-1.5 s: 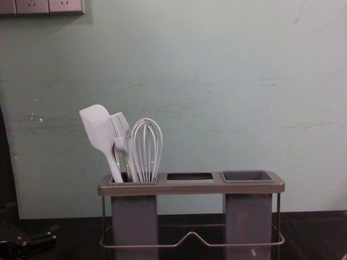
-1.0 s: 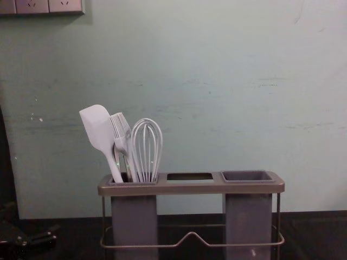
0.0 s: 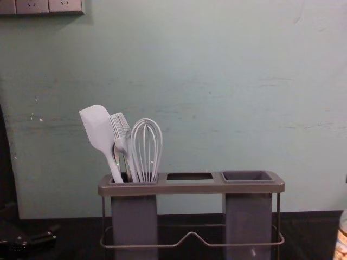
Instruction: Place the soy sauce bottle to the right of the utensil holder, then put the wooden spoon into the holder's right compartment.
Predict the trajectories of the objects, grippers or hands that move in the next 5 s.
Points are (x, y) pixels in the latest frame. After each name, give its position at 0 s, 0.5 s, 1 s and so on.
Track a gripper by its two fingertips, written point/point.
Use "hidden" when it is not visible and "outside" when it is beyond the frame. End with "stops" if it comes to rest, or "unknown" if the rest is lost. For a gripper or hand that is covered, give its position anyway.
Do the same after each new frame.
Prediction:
soy sauce bottle with red cap: (346, 223) (334, 221) (321, 219) (311, 219) (314, 222) (313, 223) stops
right gripper: (346, 179)/(346, 173) (327, 179)/(339, 172) (307, 178)/(331, 171) (298, 178)/(321, 171) (300, 182)/(325, 175) (300, 174)/(327, 160) (300, 166)/(330, 146) (302, 175)/(333, 153) (308, 249)/(337, 242) (308, 247)/(336, 241) outside

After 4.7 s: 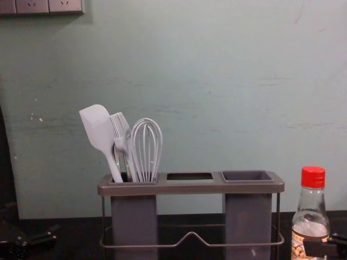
right gripper: (307, 247)/(335, 240) outside outside outside outside outside outside outside outside (271, 256)/(322, 225) (271, 259)/(321, 229)

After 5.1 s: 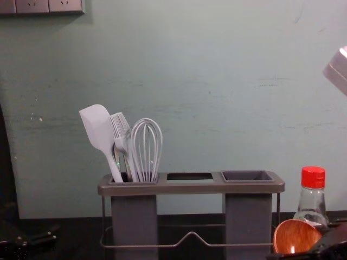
wooden spoon: (324, 259) (314, 221) (302, 176) (289, 126) (276, 101) (261, 92) (246, 84) (233, 101) (232, 136) (233, 162) (233, 185)
right gripper: (271, 259)/(321, 230) (261, 197)/(312, 172) (253, 139)/(304, 112) (246, 83)/(297, 53) (238, 57)/(286, 27) (228, 49)/(274, 25) (217, 42)/(261, 23) (203, 60)/(244, 41) (202, 96)/(242, 77) (206, 102)/(248, 83) (211, 100)/(254, 80)

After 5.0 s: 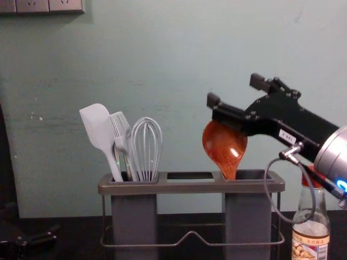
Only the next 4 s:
right gripper: (211, 100)/(254, 80) outside outside (343, 192)/(346, 179) (329, 193)/(336, 184) (319, 197)/(328, 192) (319, 201)/(327, 196) stops

